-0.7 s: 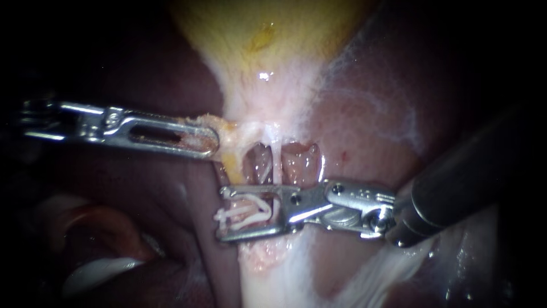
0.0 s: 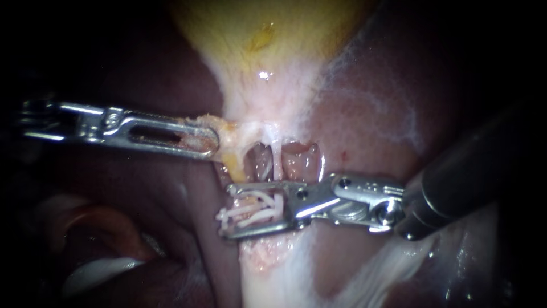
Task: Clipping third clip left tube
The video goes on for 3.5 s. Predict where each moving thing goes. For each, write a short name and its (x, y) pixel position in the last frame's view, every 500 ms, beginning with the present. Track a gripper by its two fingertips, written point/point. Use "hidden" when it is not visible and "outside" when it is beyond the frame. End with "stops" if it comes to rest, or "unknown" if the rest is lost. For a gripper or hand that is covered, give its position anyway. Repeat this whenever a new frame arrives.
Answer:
white surgical clip: (255, 207) (266, 194) (259, 193) (246, 195) (234, 197) (233, 190) (235, 184) (235, 180)
right gripper: (229, 188)/(224, 234) (238, 175)/(235, 221) (230, 174)/(227, 220) (218, 178)/(214, 223) (206, 181)/(202, 226) (202, 175)/(199, 218) (202, 175)/(201, 203) (200, 181)/(203, 187)

